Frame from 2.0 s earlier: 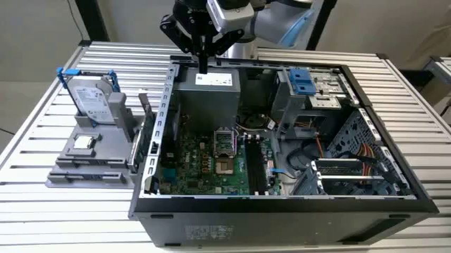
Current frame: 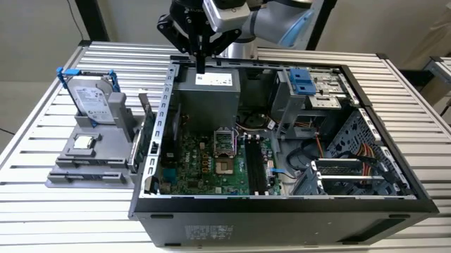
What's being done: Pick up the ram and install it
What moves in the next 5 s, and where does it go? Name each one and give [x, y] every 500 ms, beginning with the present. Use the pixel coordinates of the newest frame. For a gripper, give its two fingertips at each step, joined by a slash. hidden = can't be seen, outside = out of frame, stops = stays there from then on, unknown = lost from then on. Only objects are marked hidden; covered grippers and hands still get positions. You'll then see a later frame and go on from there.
gripper: [202, 71]/[202, 71] [198, 71]/[198, 71] [195, 71]/[195, 71] [193, 71]/[193, 71] [191, 71]/[191, 71] [189, 71]/[189, 71] [187, 71]/[187, 71] [185, 70]/[185, 70] [183, 70]/[183, 70] [181, 70]/[181, 70] [179, 70]/[179, 70]

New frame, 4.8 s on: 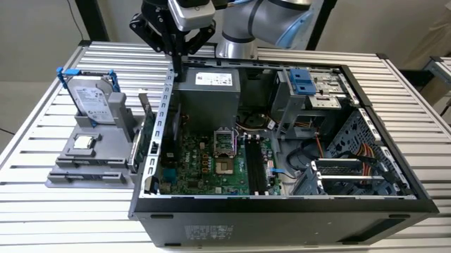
gripper: [180, 70]/[180, 70] [178, 70]/[178, 70] [176, 70]/[176, 70] [173, 70]/[173, 70] [171, 70]/[171, 70] [169, 70]/[169, 70] [167, 70]/[167, 70] [165, 70]/[165, 70] [162, 70]/[162, 70] [160, 70]/[160, 70] [158, 70]/[158, 70]

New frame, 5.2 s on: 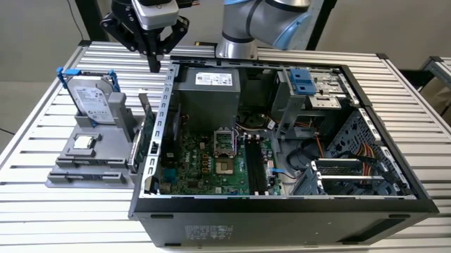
gripper: [157, 70]/[157, 70] [155, 70]/[155, 70] [153, 70]/[153, 70] [150, 69]/[150, 69] [148, 69]/[148, 69] [146, 69]/[146, 69] [144, 69]/[144, 69] [142, 69]/[142, 69] [140, 69]/[140, 69] [138, 69]/[138, 69] [136, 69]/[136, 69]

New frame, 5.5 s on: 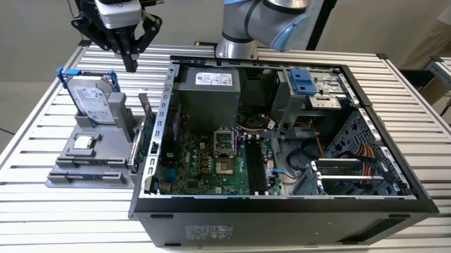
gripper: [134, 69]/[134, 69] [132, 69]/[132, 69] [130, 69]/[130, 69] [128, 69]/[128, 69] [127, 69]/[127, 69] [125, 69]/[125, 69] [123, 69]/[123, 69] [121, 69]/[121, 69] [118, 69]/[118, 69] [115, 68]/[115, 68] [113, 68]/[113, 68]

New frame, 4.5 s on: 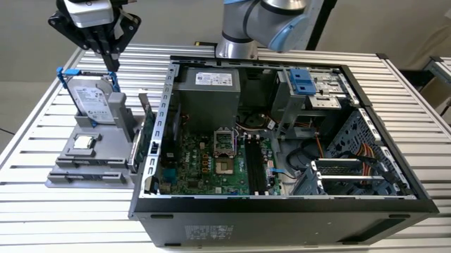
gripper: [115, 68]/[115, 68] [113, 68]/[113, 68] [110, 68]/[110, 68] [108, 68]/[108, 68] [106, 68]/[106, 68] [104, 68]/[104, 68] [102, 68]/[102, 68] [100, 68]/[100, 68] [98, 68]/[98, 68] [96, 68]/[96, 68] [94, 68]/[94, 68]

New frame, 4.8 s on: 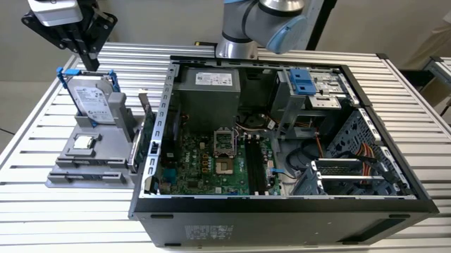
gripper: [95, 68]/[95, 68] [93, 68]/[93, 68] [91, 68]/[91, 68] [89, 68]/[89, 68] [87, 68]/[87, 68] [85, 68]/[85, 68] [83, 68]/[83, 68] [78, 67]/[78, 67] [74, 67]/[74, 67] [72, 67]/[72, 67] [70, 67]/[70, 67]

